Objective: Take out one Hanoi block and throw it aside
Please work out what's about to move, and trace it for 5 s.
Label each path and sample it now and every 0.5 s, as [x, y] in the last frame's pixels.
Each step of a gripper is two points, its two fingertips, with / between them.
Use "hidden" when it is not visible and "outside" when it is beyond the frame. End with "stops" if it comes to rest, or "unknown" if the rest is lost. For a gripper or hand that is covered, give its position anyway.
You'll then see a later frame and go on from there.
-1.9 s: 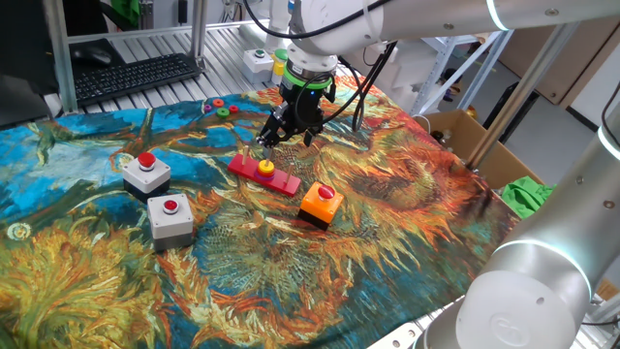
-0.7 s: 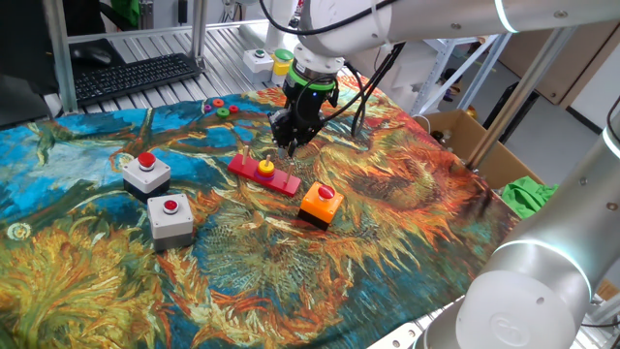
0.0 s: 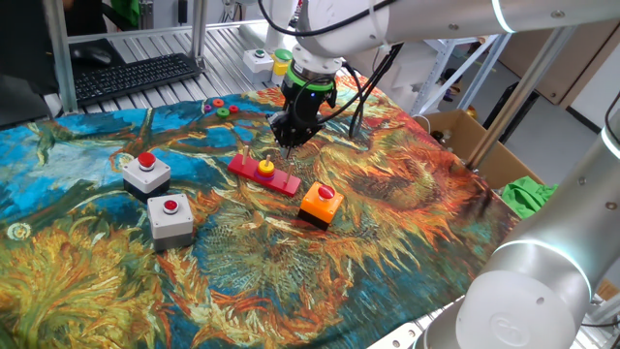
gripper: [284, 156]/[284, 156] [282, 158]/[282, 158] [281, 159]/[281, 159] [279, 160]/[279, 160] [270, 155]/[279, 154] [266, 150]/[274, 149] [264, 151]/[272, 150] [260, 156]/[275, 154] [260, 158]/[275, 157] [260, 162]/[275, 161] [260, 164]/[275, 163]

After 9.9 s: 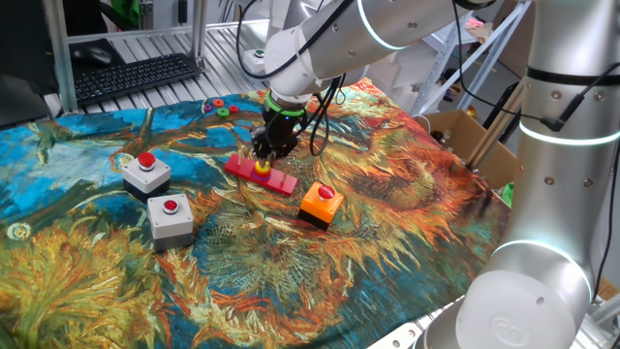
gripper: [263, 165]/[269, 165] [261, 164]/[269, 164] [250, 158]/[278, 158] [249, 158]/[279, 158] [249, 157]/[279, 158] [249, 157]/[279, 158] [247, 161]/[278, 161] [245, 163]/[275, 163] [248, 164]/[275, 164] [254, 166]/[269, 166] [255, 166]/[270, 166]

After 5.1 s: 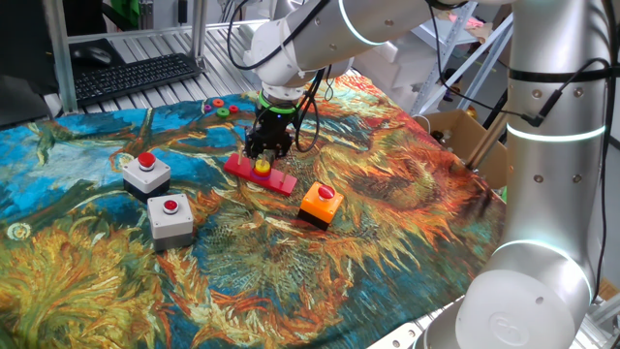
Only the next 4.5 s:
yellow Hanoi ring: [262, 167] [262, 167] [262, 167] [262, 167] [263, 166] [263, 161] [263, 156] stops
gripper: [254, 165]/[270, 165] [251, 164]/[273, 164] [255, 164]/[270, 164] [255, 164]/[270, 164] [257, 164]/[269, 163] [258, 158]/[270, 158] [254, 153]/[267, 153] [251, 153]/[264, 152] [250, 155]/[263, 153] [256, 153]/[268, 150]

